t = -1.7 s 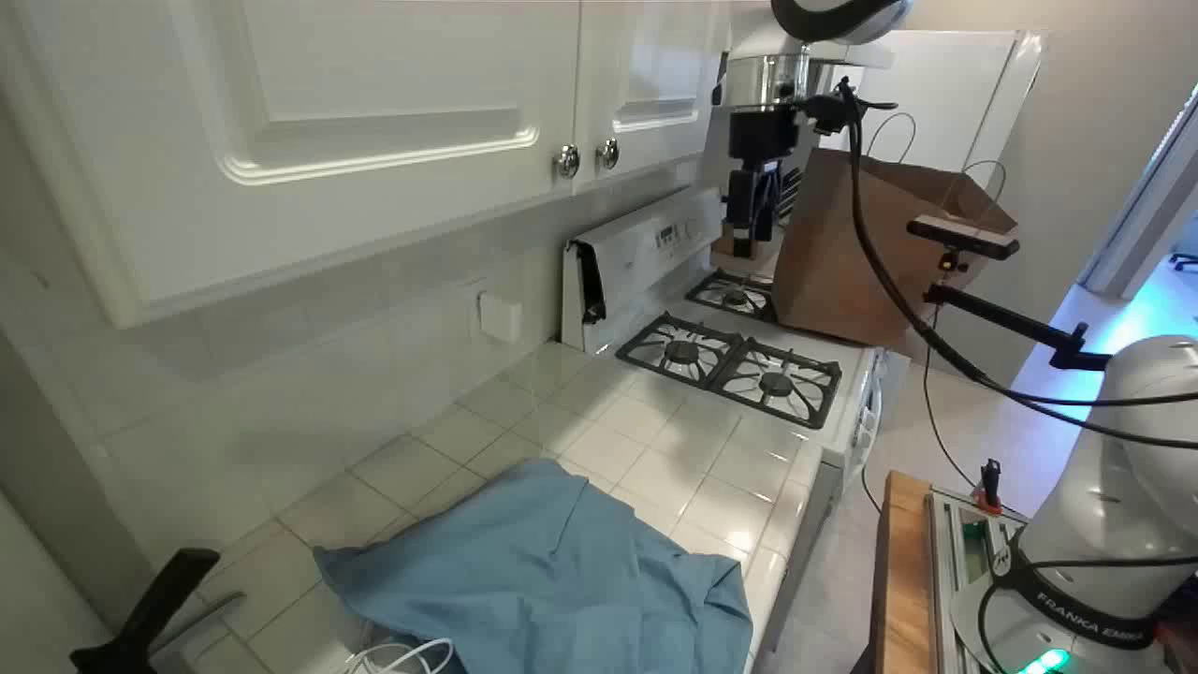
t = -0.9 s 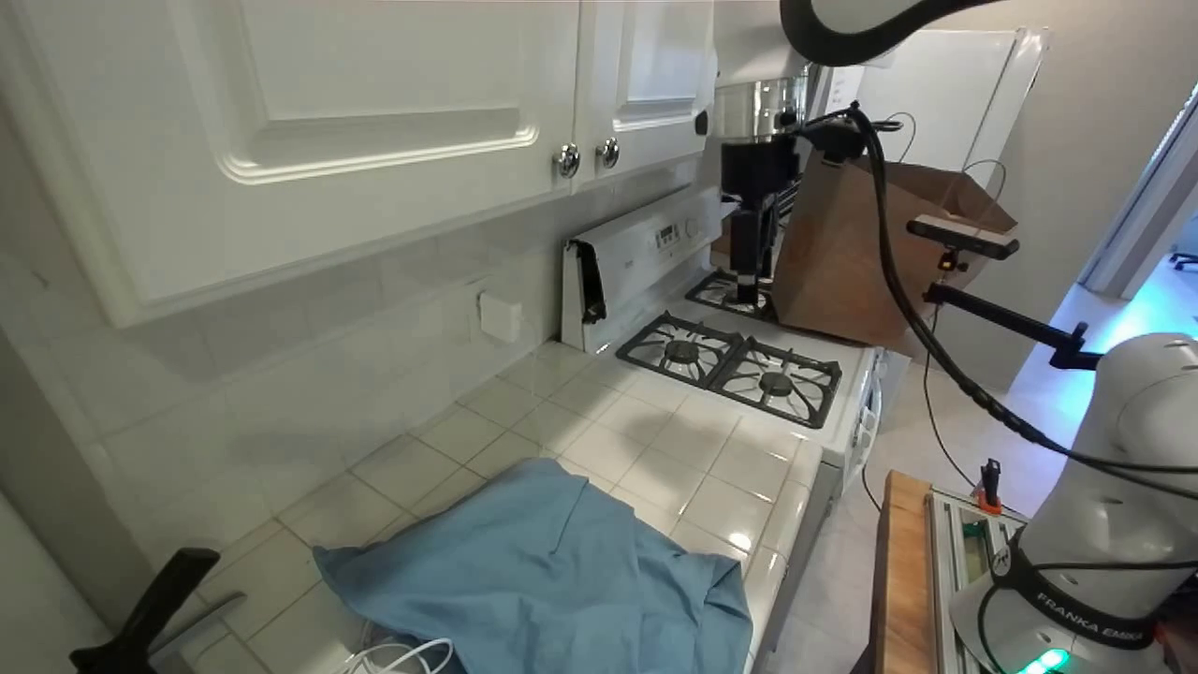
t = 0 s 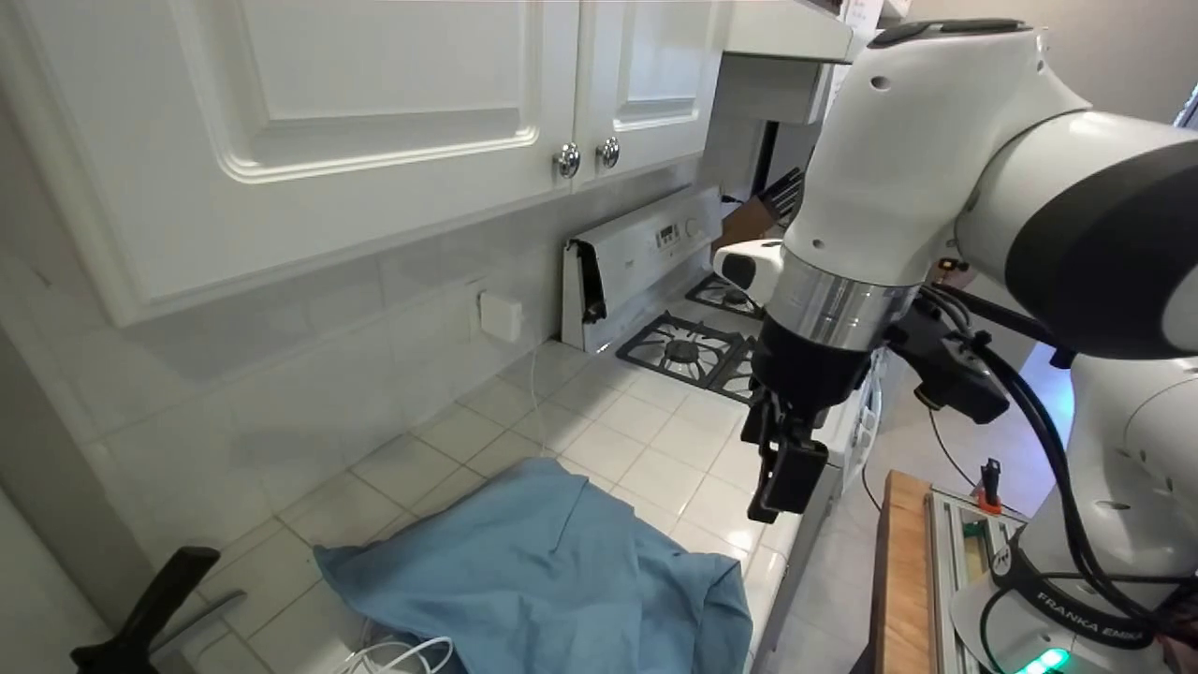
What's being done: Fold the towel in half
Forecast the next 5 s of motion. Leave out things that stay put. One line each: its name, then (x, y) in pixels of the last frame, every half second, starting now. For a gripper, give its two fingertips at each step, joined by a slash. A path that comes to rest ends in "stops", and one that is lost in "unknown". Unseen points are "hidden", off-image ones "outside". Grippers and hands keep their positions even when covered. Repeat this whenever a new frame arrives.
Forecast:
gripper: (749, 440)/(756, 511) (750, 444)/(758, 516) (764, 534)/(782, 637) (740, 625)/outside (744, 653)/outside outside outside outside outside outside outside

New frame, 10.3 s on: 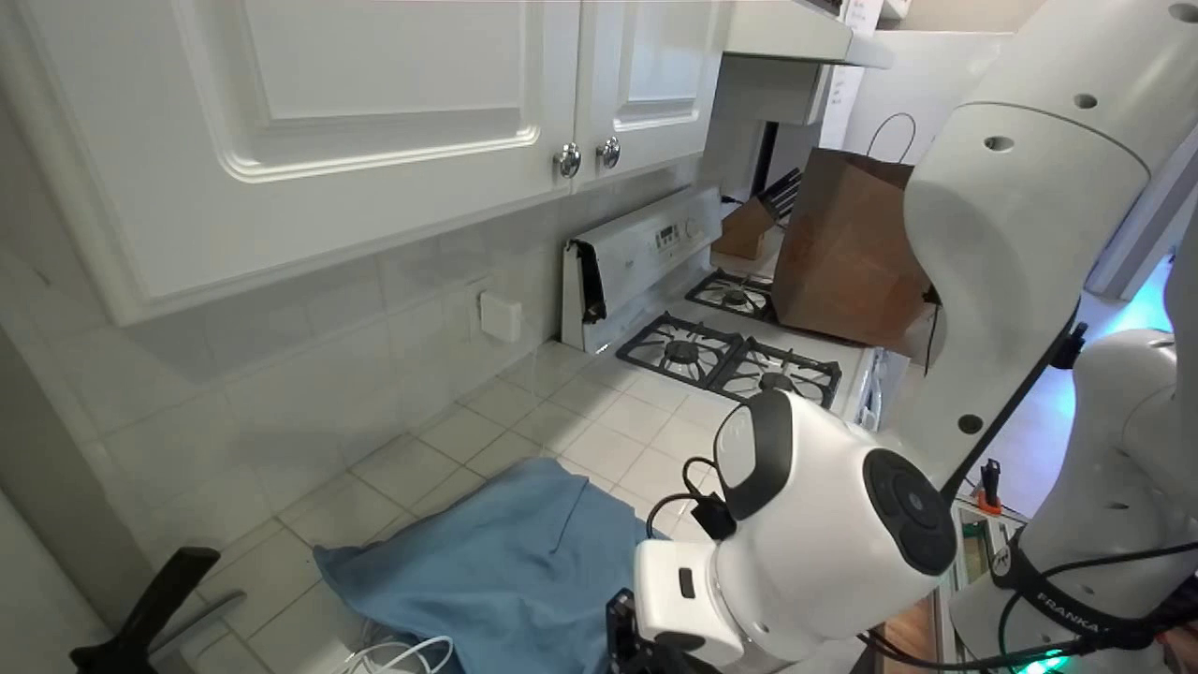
blue towel: (535, 582) (509, 577) (495, 571) stops
gripper: outside (532, 599)/(533, 600) (460, 515)/(461, 516) (452, 513)/(452, 514) (451, 489)/(451, 489) (433, 493)/(434, 493) (434, 511)/(434, 512) (432, 530)/(432, 530) (415, 515)/(428, 536) (434, 469)/(458, 537) (551, 505)/(574, 583)

